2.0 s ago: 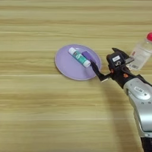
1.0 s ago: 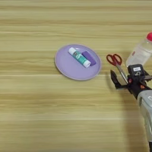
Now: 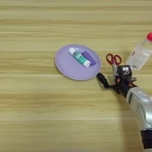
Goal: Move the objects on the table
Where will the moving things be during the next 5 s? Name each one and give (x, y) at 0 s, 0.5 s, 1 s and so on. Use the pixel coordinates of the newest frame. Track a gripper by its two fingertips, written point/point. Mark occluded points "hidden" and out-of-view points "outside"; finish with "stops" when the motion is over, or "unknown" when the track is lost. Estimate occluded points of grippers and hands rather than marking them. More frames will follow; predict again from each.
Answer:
green and white glue stick: (80, 57) (80, 57) (78, 57) (78, 57) (78, 57) (78, 57) (78, 57) (76, 57) (76, 57) (76, 59) (80, 55)
black robot gripper: (98, 74)/(120, 67) (98, 74)/(120, 67) (98, 66)/(122, 61) (84, 58)/(105, 50) (68, 58)/(87, 49) (67, 63)/(84, 53) (69, 62)/(82, 54) (72, 61)/(80, 57) (72, 61)/(80, 57) (74, 62)/(81, 58) (77, 58)/(85, 54)

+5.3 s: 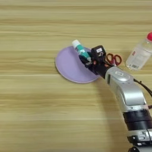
purple plate: (79, 65) (79, 65) (79, 65) (79, 65) (79, 65) (79, 65) (79, 65) (79, 65) (79, 65) (81, 67) (84, 70)
green and white glue stick: (83, 52) (91, 55) (100, 57) (109, 59) (107, 60) stops
purple rectangular block: hidden hidden hidden (90, 61) (90, 61) (90, 61) (90, 61) (90, 61) (90, 61) (92, 64) (94, 66)
black robot gripper: (79, 55)/(87, 52) (87, 58)/(96, 54) (96, 60)/(105, 57) (104, 62)/(114, 59) (102, 60)/(115, 56) (99, 56)/(118, 51) (89, 55)/(110, 49) (79, 58)/(99, 50) (71, 62)/(89, 52) (73, 67)/(91, 56) (75, 71)/(93, 60)

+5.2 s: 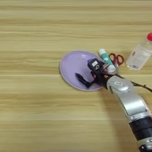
purple rectangular block: (95, 67) (95, 67) (95, 67) (95, 67) (91, 69) (87, 70) (87, 70) (89, 67) (104, 50) (127, 32) (149, 27)
black robot gripper: (76, 73)/(94, 61) (77, 72)/(95, 61) (78, 72)/(96, 61) (79, 71)/(97, 61) (79, 71)/(93, 63) (79, 71)/(88, 66) (80, 70)/(88, 66) (83, 66)/(90, 63) (96, 49)/(105, 46) (119, 31)/(129, 29) (141, 26)/(151, 24)

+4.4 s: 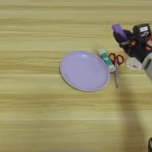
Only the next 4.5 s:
purple rectangular block: (121, 33) (149, 27) hidden hidden hidden (151, 74) (151, 74) (150, 74) (150, 74) (150, 75)
black robot gripper: (114, 33)/(124, 30) (141, 26)/(151, 24) outside outside outside (145, 73)/(151, 70) (144, 71)/(151, 69) (143, 70)/(151, 68) (142, 68)/(151, 66) (136, 69)/(151, 65)

